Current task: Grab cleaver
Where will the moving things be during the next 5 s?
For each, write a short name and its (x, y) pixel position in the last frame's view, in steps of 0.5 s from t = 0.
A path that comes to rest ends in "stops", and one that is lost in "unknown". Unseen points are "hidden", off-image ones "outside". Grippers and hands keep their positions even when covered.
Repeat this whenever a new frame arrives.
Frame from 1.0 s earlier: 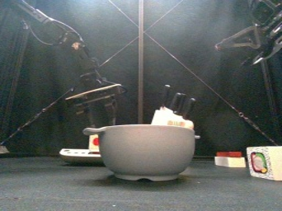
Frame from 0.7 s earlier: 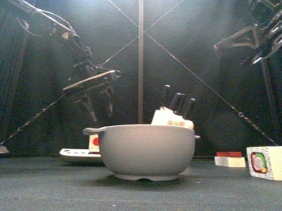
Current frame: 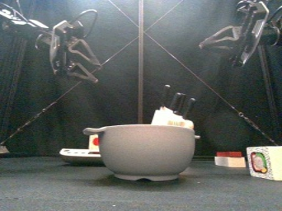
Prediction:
robot's left gripper: (91, 70) (76, 54) (71, 53) (69, 55) (68, 56) (68, 58) (66, 60) (66, 61) (65, 63) stops
robot's right gripper: (214, 42) (203, 31) (182, 14) (177, 29) (185, 43) (185, 40) (183, 53) (176, 60) (172, 71) (170, 80) (170, 82)

